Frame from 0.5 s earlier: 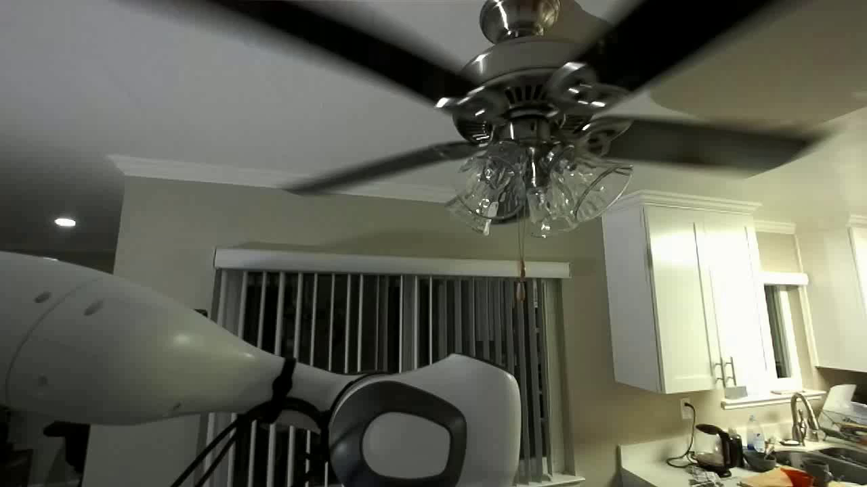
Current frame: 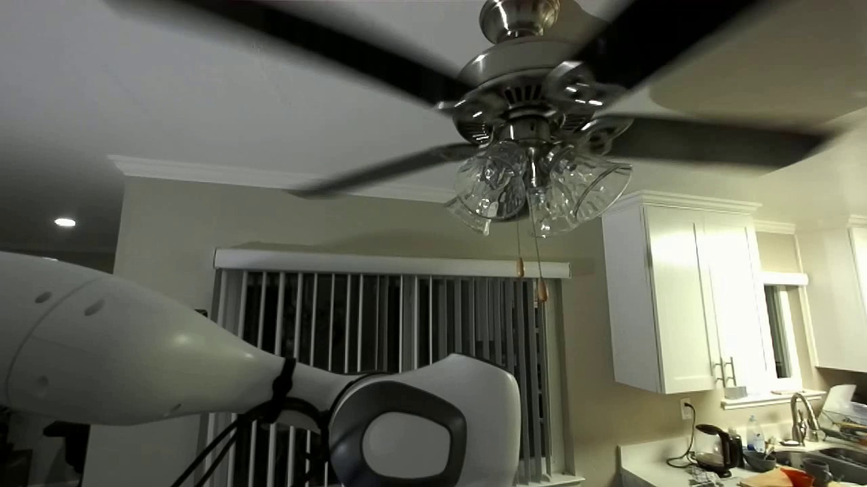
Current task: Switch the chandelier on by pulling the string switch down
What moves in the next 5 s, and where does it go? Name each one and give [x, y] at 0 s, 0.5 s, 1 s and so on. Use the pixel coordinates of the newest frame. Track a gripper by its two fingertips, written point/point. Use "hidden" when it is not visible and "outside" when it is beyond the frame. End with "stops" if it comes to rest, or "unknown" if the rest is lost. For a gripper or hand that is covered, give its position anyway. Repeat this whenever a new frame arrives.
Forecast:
black robot gripper: outside outside outside outside outside [549, 483]/[509, 486] [540, 418]/[499, 433] [527, 338]/[493, 364] [542, 315]/[510, 341] [541, 304]/[511, 330] [537, 290]/[510, 317]

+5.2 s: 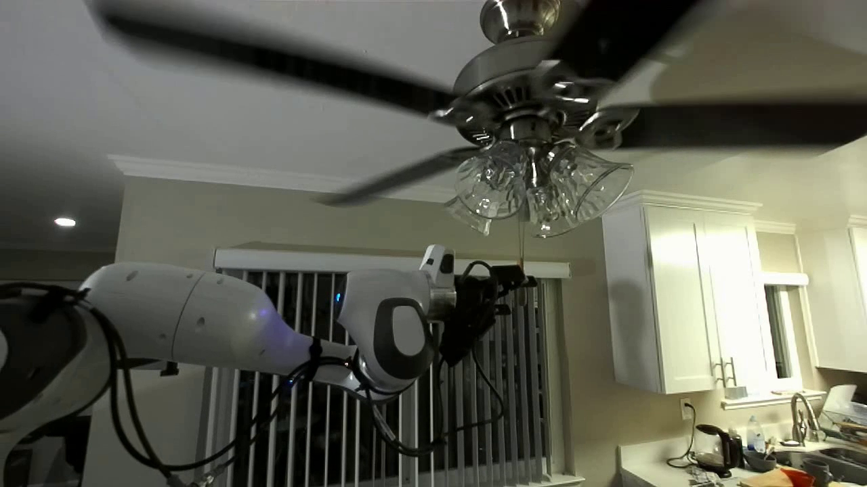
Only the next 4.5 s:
pull chain with wooden knob: [522, 258] [527, 258] [527, 258] [527, 258] [536, 260] [547, 261] [516, 249] [533, 255] [522, 255] [509, 255]
black robot gripper: [536, 281]/[511, 310] [536, 281]/[515, 305] [535, 285]/[523, 298] [533, 283]/[528, 290] [548, 288]/[543, 296] [564, 295]/[558, 303] [584, 317]/[565, 334] [593, 344]/[559, 366] [593, 364]/[557, 383] [593, 382]/[555, 398]

